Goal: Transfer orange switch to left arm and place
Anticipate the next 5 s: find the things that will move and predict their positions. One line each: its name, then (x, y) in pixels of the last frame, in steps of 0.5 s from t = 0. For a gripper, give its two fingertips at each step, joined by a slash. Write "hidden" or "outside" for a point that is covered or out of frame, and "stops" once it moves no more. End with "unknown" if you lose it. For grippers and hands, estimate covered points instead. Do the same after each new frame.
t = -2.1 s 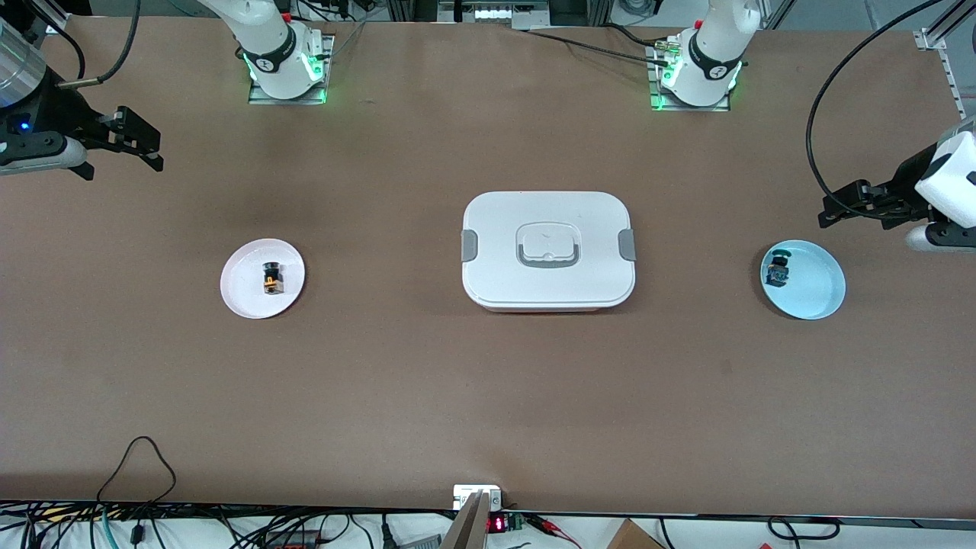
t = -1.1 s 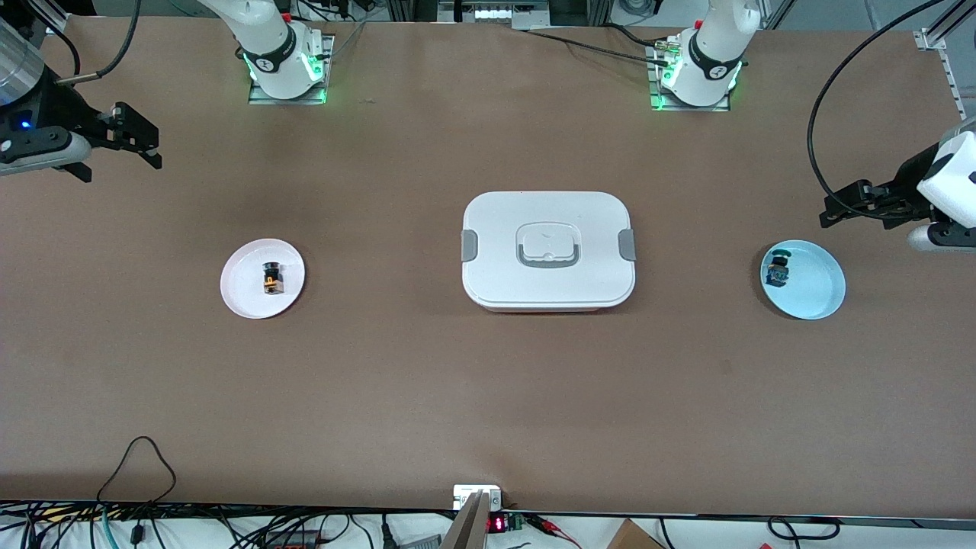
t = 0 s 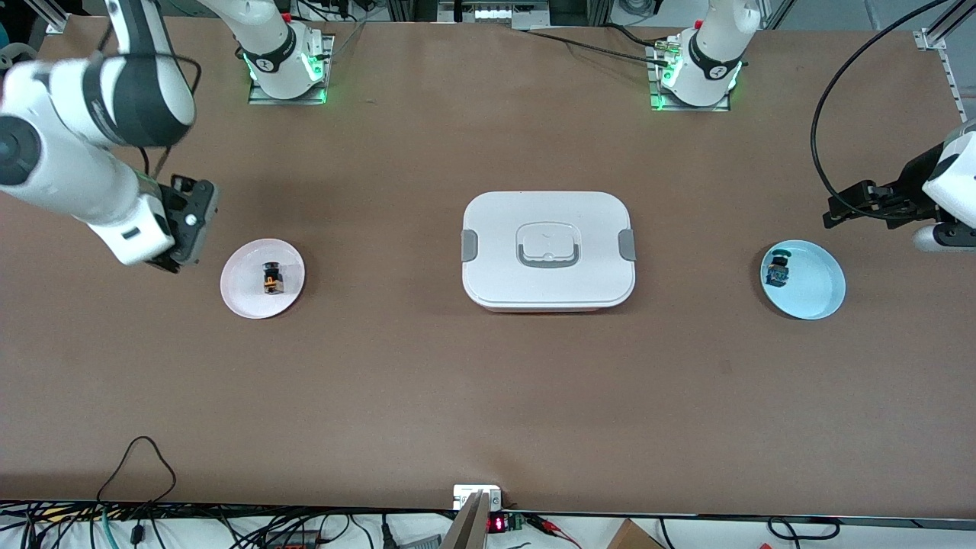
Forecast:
orange and black switch: (273, 278) (273, 278) (273, 278) (273, 278) (273, 278) (273, 278) (272, 279) (265, 274) hidden (211, 219) (292, 209)
robot's left gripper: (826, 222)/(884, 224) (826, 223)/(884, 224) (827, 223)/(885, 224) (828, 223)/(885, 224) (828, 223)/(886, 224) (829, 223)/(886, 224) (832, 223)/(890, 223) (831, 221)/(888, 221) (823, 212)/(880, 213) (813, 212)/(869, 214) (780, 193)/(835, 198)
robot's right gripper: (194, 260)/(211, 214) (238, 301)/(239, 258) (264, 306)/(260, 267) (270, 299)/(264, 261) (270, 298)/(265, 260) (271, 297)/(268, 263) (271, 297)/(268, 269) (263, 289)/(260, 258) (198, 256)/(195, 217) (197, 237)/(192, 197) (293, 227)/(283, 188)

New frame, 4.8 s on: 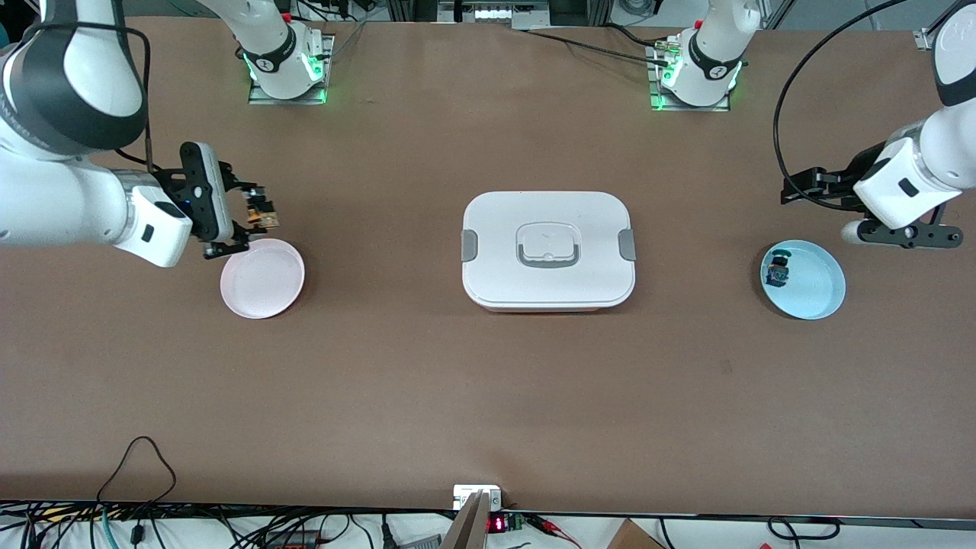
orange and black switch: (261, 209) (352, 211) (443, 212) (529, 213) (555, 205) (570, 201) stops
robot's left gripper: (783, 198)/(839, 203) (766, 196)/(818, 201) (721, 180)/(762, 191) (705, 171)/(727, 185) (679, 175)/(683, 186) (656, 200)/(646, 206) (619, 211)/(604, 212) (591, 212)/(577, 210) (562, 193)/(551, 193) (562, 195)/(549, 194) (563, 206)/(549, 204)
robot's right gripper: (263, 230)/(255, 190) (341, 227)/(330, 187) (424, 239)/(417, 196) (530, 234)/(532, 189) (565, 220)/(571, 176) stops

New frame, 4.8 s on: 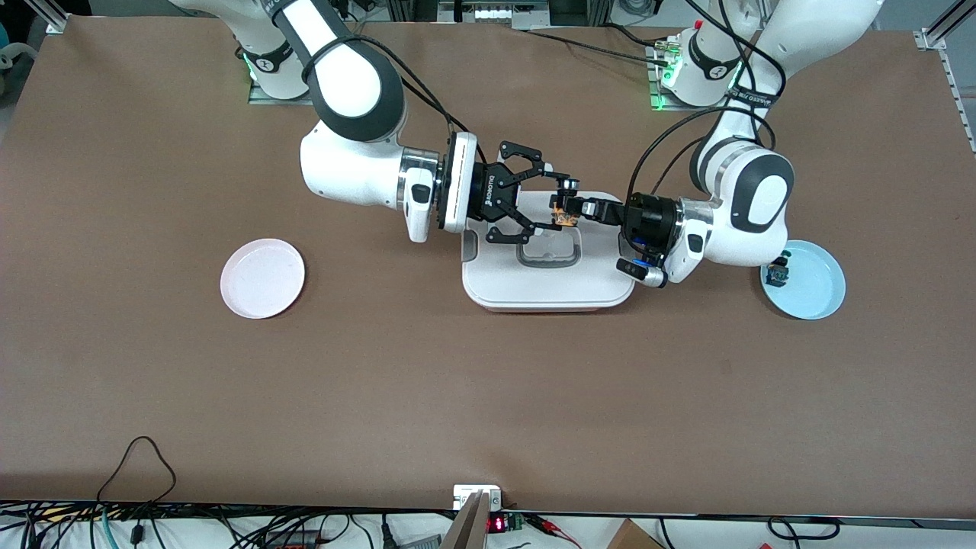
orange and black switch: (566, 204) (566, 204) (565, 204) (563, 202) (593, 204) (631, 208) (679, 206) (735, 202) (777, 200) (817, 198) (847, 200)
robot's left gripper: (564, 203)/(549, 201) (561, 207)/(548, 206) (554, 203)/(549, 204) (552, 202)/(547, 202) (564, 205)/(559, 206) (612, 209)/(609, 210) (666, 206)/(665, 208) (719, 201)/(724, 205) (779, 197)/(791, 201) (820, 201)/(835, 204) (824, 199)/(840, 203)
robot's right gripper: (562, 225)/(569, 181) (561, 225)/(569, 181) (561, 226)/(568, 182) (549, 238)/(558, 180) (449, 247)/(448, 183) (403, 251)/(399, 190) (327, 257)/(331, 197) (189, 203)/(228, 156) (137, 190)/(195, 165) (129, 198)/(189, 175) (124, 204)/(184, 182)

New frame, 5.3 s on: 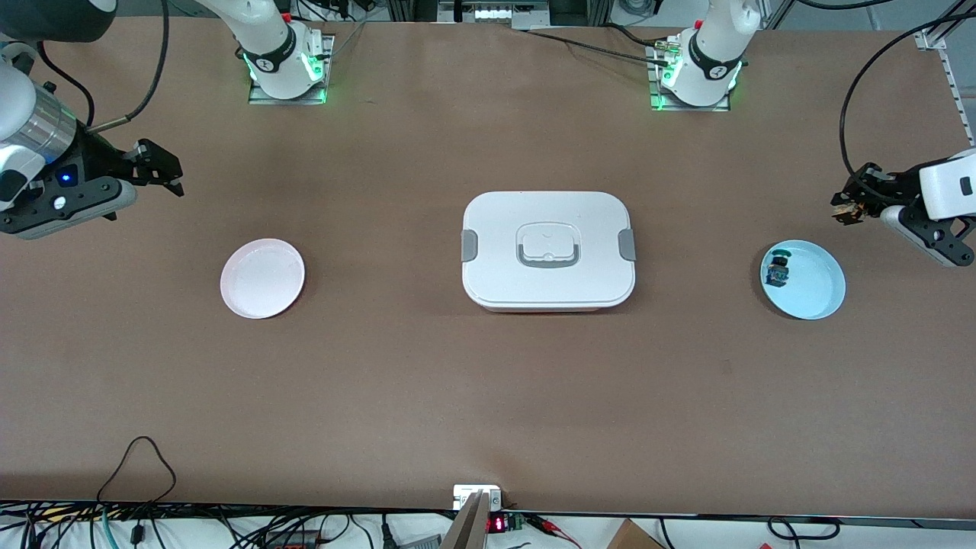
orange and black switch: (854, 206) (876, 233) (875, 257) (860, 268) (845, 268) (830, 268) (820, 270) stops
robot's left gripper: (833, 201)/(847, 211) (869, 223)/(879, 240) (875, 250)/(879, 267) (861, 261)/(862, 277) (845, 262)/(846, 277) (826, 263)/(826, 277) (817, 265)/(817, 279) (811, 266)/(810, 280) (809, 260)/(808, 288) (819, 249)/(818, 289) (841, 243)/(841, 286)
robot's right gripper: (117, 214)/(178, 192) (122, 227)/(182, 205) (124, 228)/(183, 204) (120, 229)/(180, 206) (120, 227)/(179, 209) (120, 230)/(180, 212) (122, 234)/(182, 215) stops

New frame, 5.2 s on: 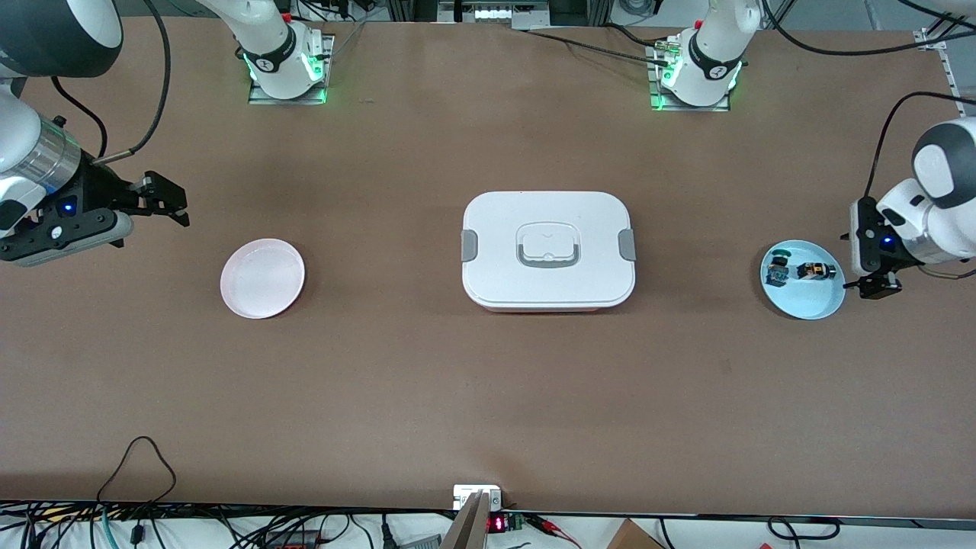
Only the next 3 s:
robot's left gripper: (845, 241)/(848, 286) (864, 220)/(885, 270) (852, 197)/(901, 233) (817, 192)/(876, 204) (804, 179)/(862, 179) (815, 180)/(874, 183) (815, 179)/(873, 183)

